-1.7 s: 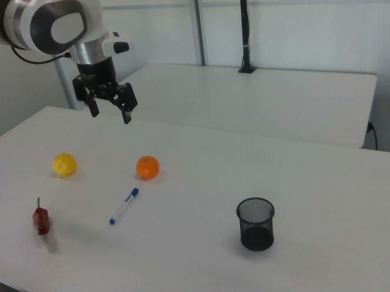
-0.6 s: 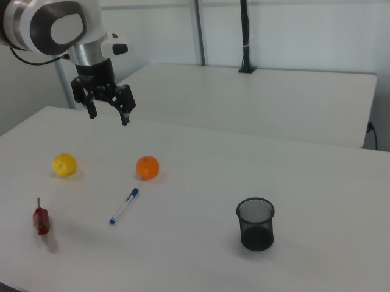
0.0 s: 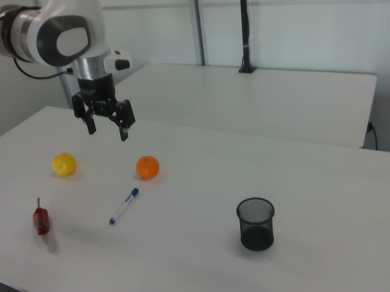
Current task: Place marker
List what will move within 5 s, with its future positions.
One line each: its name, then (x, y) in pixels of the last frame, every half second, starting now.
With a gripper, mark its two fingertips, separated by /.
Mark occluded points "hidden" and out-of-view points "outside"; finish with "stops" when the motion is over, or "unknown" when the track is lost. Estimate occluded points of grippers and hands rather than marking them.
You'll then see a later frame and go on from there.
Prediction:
blue and white marker: (124, 206) (124, 206) (124, 206) (124, 206) (124, 206) (124, 201) (122, 187) (120, 173) (116, 146) (127, 127) (178, 133)
gripper: (125, 139)/(95, 134) (131, 169)/(103, 164) (139, 187)/(113, 183) (136, 199)/(113, 195) (140, 204)/(119, 201) (134, 204)/(128, 203) (133, 202)/(129, 201) (129, 172)/(125, 171) (116, 136)/(112, 135) (133, 124)/(129, 122) (180, 118)/(176, 116)

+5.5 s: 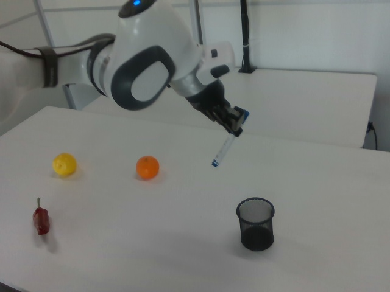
blue and white marker: (231, 139) (242, 161) (252, 184) (261, 204) (258, 212) (257, 217) stops
gripper: (239, 132)/(234, 130) (264, 153)/(259, 151) (270, 177)/(265, 175) (272, 196)/(267, 194) (273, 198)/(266, 195) (278, 200)/(258, 191) (282, 196)/(256, 184) (274, 176)/(247, 163) (220, 138)/(196, 120) (157, 116)/(135, 101) (129, 116)/(105, 105)

